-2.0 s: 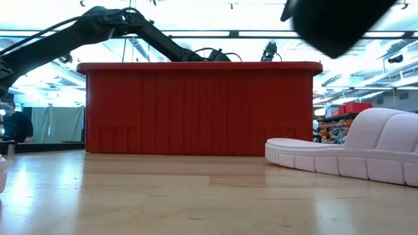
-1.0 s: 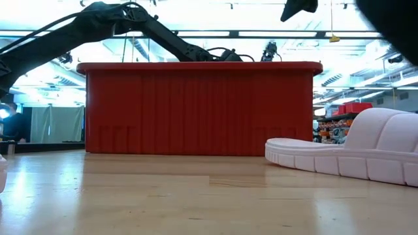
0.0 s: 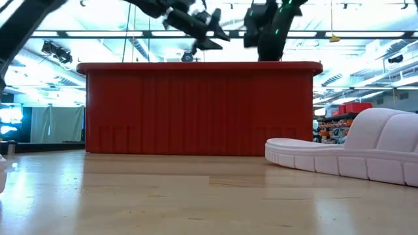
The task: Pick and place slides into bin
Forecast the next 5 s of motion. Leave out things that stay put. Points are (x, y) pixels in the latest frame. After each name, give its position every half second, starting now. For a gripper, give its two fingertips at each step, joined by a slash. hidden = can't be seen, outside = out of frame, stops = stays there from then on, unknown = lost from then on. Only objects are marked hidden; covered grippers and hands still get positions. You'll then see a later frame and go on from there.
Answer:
robot's left gripper: (225, 48)/(231, 39) (194, 19)/(200, 13) (192, 18)/(198, 13) (189, 20)/(195, 15) (182, 24)/(187, 21) (181, 25)/(187, 22) (182, 27)/(188, 24) (182, 27)/(188, 24) (183, 27)/(188, 24) (182, 31)/(187, 27) (198, 19)/(198, 11)
robot's right gripper: (259, 79)/(259, 81) (255, 114)/(254, 116) (247, 133)/(246, 135) (246, 122)/(246, 122) (239, 106)/(239, 107) (244, 120)/(247, 124) (249, 132)/(252, 135) (224, 120)/(224, 120) (224, 119)/(224, 119) (229, 115)/(230, 117) (243, 46)/(243, 52)

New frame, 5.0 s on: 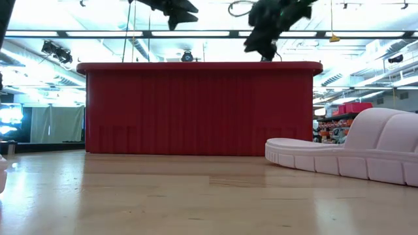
pink slide sandal: (359, 149) (359, 149) (362, 149) (368, 149) (373, 149) (373, 141) (351, 107) (278, 42) (258, 50) hidden hidden
robot's left gripper: (198, 19)/(198, 11) (202, 13)/(201, 0) (206, 17)/(207, 5) (207, 15)/(208, 3) (215, 4)/outside (214, 5)/outside (205, 10)/outside (201, 12)/outside (202, 9)/outside (204, 15)/(207, 1) (204, 17)/(207, 4)
robot's right gripper: (243, 46)/(243, 52) (311, 15)/(300, 28) (399, 97)/(377, 105) (389, 79)/(365, 90) outside/(411, 110) outside (389, 51)/(388, 52) (271, 1)/(271, 2) (262, 52)/(262, 52) (264, 106)/(264, 106) (270, 125)/(269, 126)

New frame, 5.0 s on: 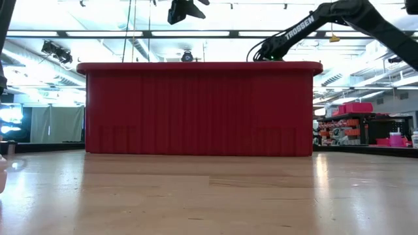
pink slide sandal: (1, 173) (1, 173) (1, 173) (1, 173) (1, 173) (1, 173) (3, 172) (17, 166) (29, 164) (36, 163) (85, 113)
robot's left gripper: (204, 17)/(207, 4) (204, 17)/(207, 4) (163, 21)/(168, 6) outside outside outside outside outside outside outside (70, 16)/(72, 12)
robot's right gripper: (270, 125)/(269, 126) (267, 111)/(266, 111) (259, 39)/(261, 44) outside outside outside outside outside outside outside outside/(318, 5)

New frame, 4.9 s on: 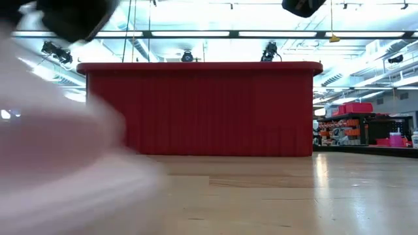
pink slide sandal: (42, 160) (182, 19) (199, 19) hidden hidden hidden hidden hidden hidden hidden hidden
robot's left gripper: outside outside (207, 27)/(207, 27) (213, 85)/(213, 84) (196, 119)/(197, 117) (196, 121)/(206, 111) (212, 81)/(220, 65) (199, 60)/(208, 49) (202, 57)/(210, 46) outside outside
robot's right gripper: outside/(319, 7) outside outside outside outside outside outside outside outside outside outside

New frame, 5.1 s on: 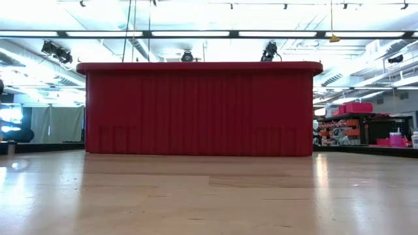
robot's left gripper: outside outside outside outside outside outside outside outside (96, 14)/outside (102, 46)/(89, 27) (102, 46)/(89, 26)
robot's right gripper: outside outside outside outside outside outside/(356, 0) (361, 0)/(352, 10) (361, 3)/(352, 13) (345, 27)/(338, 35) (339, 49)/(334, 57) (339, 50)/(334, 57)

